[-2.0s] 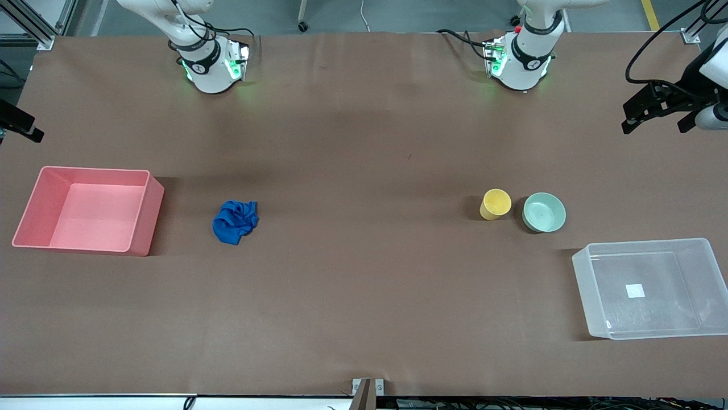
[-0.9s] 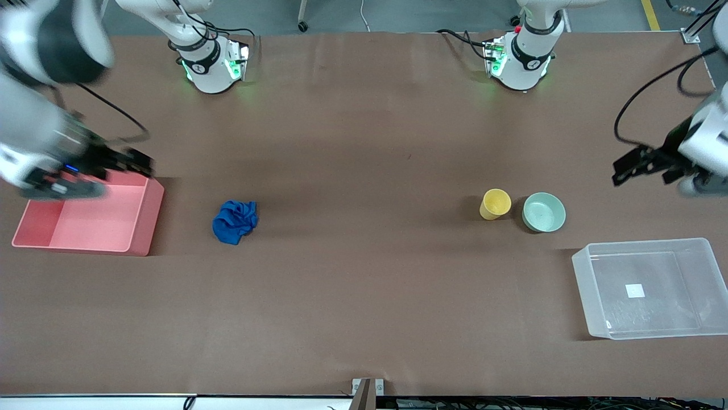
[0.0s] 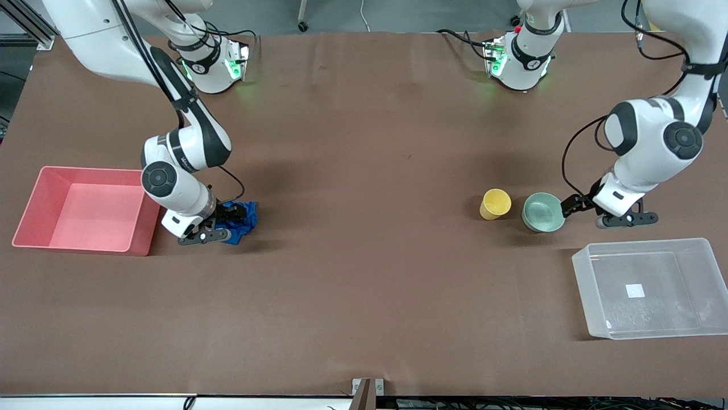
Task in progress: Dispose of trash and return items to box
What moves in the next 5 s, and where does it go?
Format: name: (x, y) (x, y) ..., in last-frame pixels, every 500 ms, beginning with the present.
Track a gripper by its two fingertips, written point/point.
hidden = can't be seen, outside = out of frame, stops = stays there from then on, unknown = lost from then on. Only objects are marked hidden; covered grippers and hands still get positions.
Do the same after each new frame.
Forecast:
crumpled blue cloth: (235, 221) (233, 220) (230, 219) (191, 213) (115, 207) (95, 211) (111, 223) stops
mint green bowl: (544, 212) (544, 213) (544, 215) (551, 218) (567, 221) (606, 239) (663, 272) (646, 285) (638, 288) (629, 290) (626, 292)
robot's left gripper: (566, 215)/(596, 212) (551, 221)/(579, 219) (552, 220)/(564, 219) (560, 220)/(561, 220) (572, 220)/(573, 220) (621, 247)/(623, 247) (687, 278)/(689, 278) (662, 289)/(664, 290) (642, 293)/(654, 293) (645, 291)/(682, 293) (612, 256)/(651, 261)
robot's right gripper: (210, 224)/(240, 219) (218, 224)/(241, 221) (230, 223)/(232, 223) (186, 210)/(189, 210) (78, 202)/(81, 202) (83, 212)/(86, 212) (77, 216)/(99, 214) (58, 207)/(98, 208) (26, 165)/(70, 170) (11, 126)/(56, 131) outside/(32, 132)

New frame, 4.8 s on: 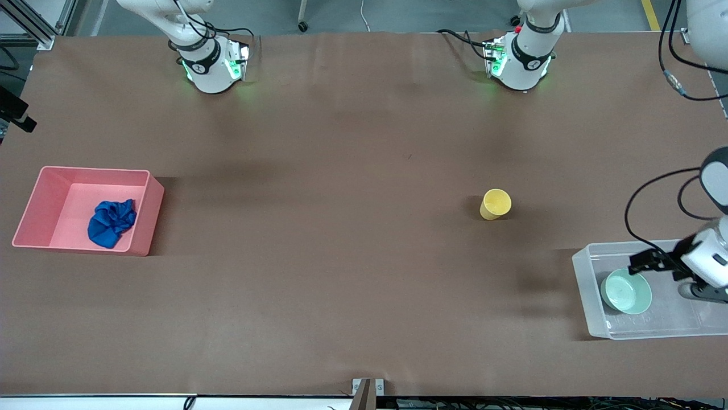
yellow cup: (495, 204) (495, 204) (495, 204) (495, 204) (494, 204) (491, 207) (508, 222) (572, 248) (639, 274) (639, 286) (637, 288)
robot's left gripper: (631, 271)/(671, 276) (560, 225)/(596, 230) (506, 203)/(538, 208) (499, 205)/(527, 211) (496, 211)/(511, 214) (498, 212)/(500, 213) (511, 227)/(513, 227) (586, 256)/(588, 257) (659, 280)/(661, 280) (653, 292)/(655, 292) (644, 292)/(658, 294)

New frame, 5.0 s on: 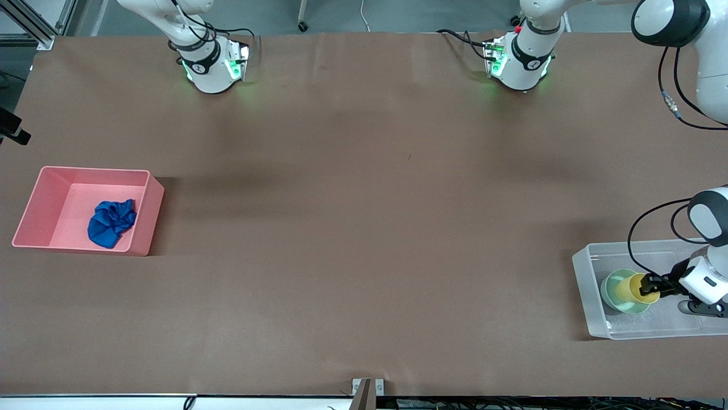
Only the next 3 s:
robot's left gripper: (643, 293)/(659, 294) (645, 291)/(683, 296) (634, 255)/(678, 262) (618, 208)/(669, 215) (624, 162)/(680, 169) (624, 131)/(679, 137) (605, 138)/(656, 141)

